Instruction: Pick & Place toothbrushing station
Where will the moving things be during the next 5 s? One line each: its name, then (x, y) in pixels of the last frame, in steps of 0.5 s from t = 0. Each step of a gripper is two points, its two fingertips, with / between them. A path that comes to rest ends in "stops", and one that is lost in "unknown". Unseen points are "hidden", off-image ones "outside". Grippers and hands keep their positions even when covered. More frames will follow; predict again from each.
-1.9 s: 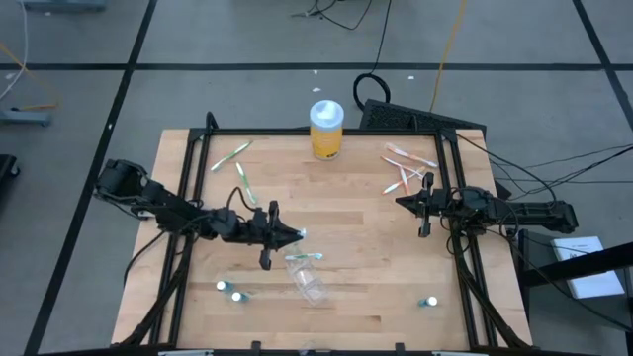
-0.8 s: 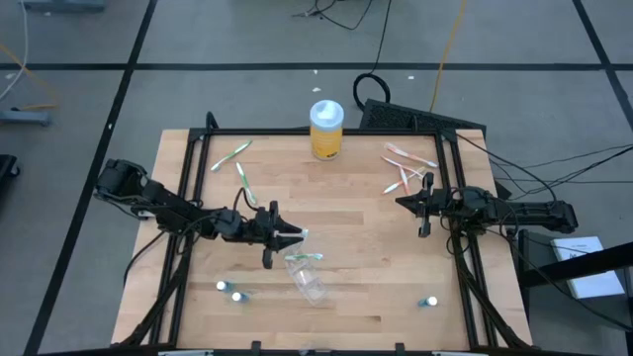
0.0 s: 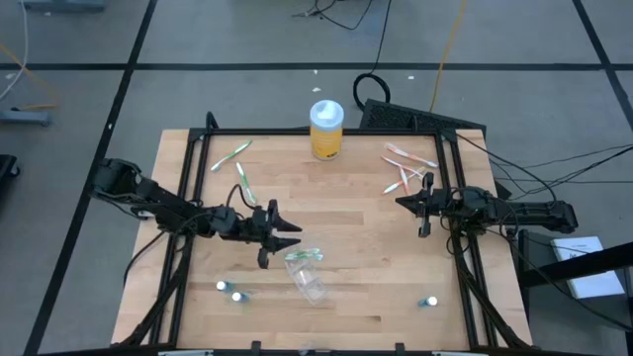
robot's left gripper: (302, 232)/(301, 242) (286, 273)/(283, 283) (259, 280)/(260, 291) (244, 300)/(243, 307) (246, 300)/(246, 303) (242, 296)/(242, 309) (241, 287)/(241, 301) stops

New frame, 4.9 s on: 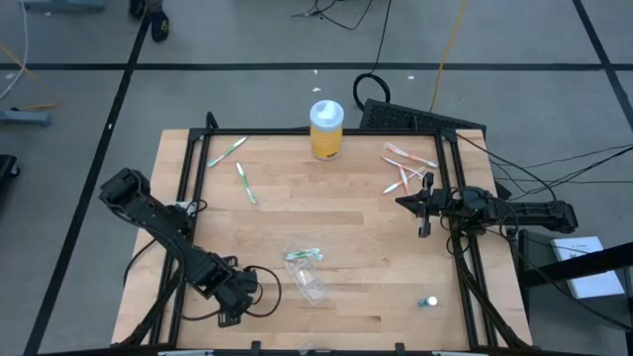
teal toothpaste tube with white cap: hidden hidden hidden hidden hidden (277, 286) (292, 279) (307, 272) hidden hidden hidden
robot's left gripper: (238, 292)/(239, 305) (238, 292)/(239, 305) (238, 294)/(239, 303) (241, 292)/(242, 299) (256, 290)/(256, 297) (281, 275)/(280, 283) (295, 254)/(293, 262) (303, 264)/(300, 271) stops

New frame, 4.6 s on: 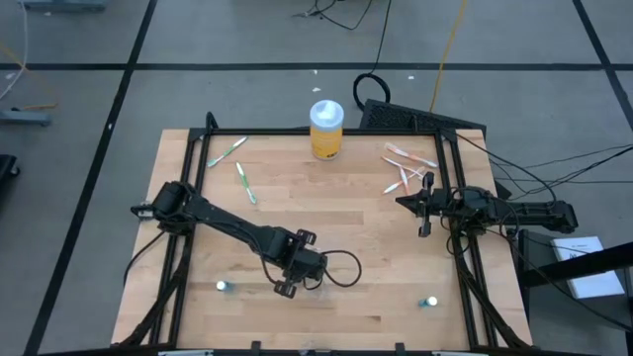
robot's left gripper: (306, 264)/(303, 270) (306, 263)/(302, 272) (307, 260)/(303, 272) (302, 254)/(298, 268) (284, 257)/(280, 271) (273, 262)/(267, 276) (249, 254)/(248, 267) (216, 273)/(221, 285) stops

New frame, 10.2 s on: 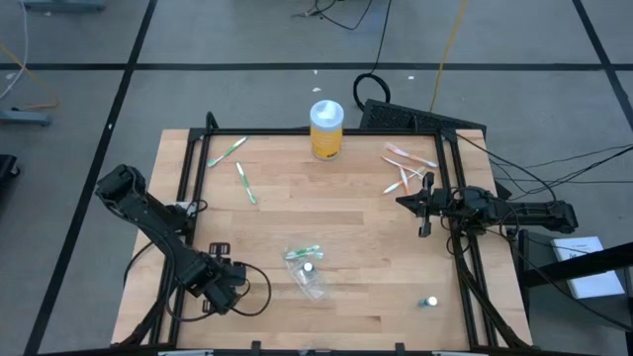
teal toothpaste tube with white cap: hidden hidden hidden (261, 276) (278, 263) (295, 265) hidden hidden hidden hidden hidden
robot's left gripper: (225, 271)/(224, 284) (228, 279)/(228, 286) (237, 279)/(238, 286) (267, 270)/(267, 278) (279, 255)/(278, 263) (289, 253)/(287, 261) (294, 256)/(292, 263) (298, 258)/(295, 265) (300, 263)/(297, 270) stops

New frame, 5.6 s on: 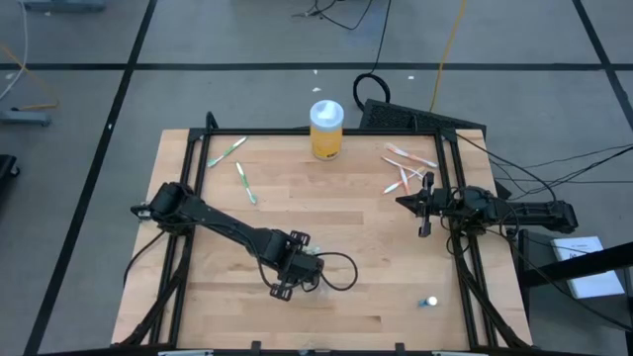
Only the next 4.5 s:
robot's left gripper: (298, 265)/(296, 272) (301, 265)/(297, 277) (306, 266)/(302, 278) (304, 258)/(300, 272) (295, 238)/(291, 253) (268, 185)/(272, 197) (239, 154)/(249, 157) (227, 152)/(237, 151) (219, 148)/(230, 148) (216, 156)/(224, 157)

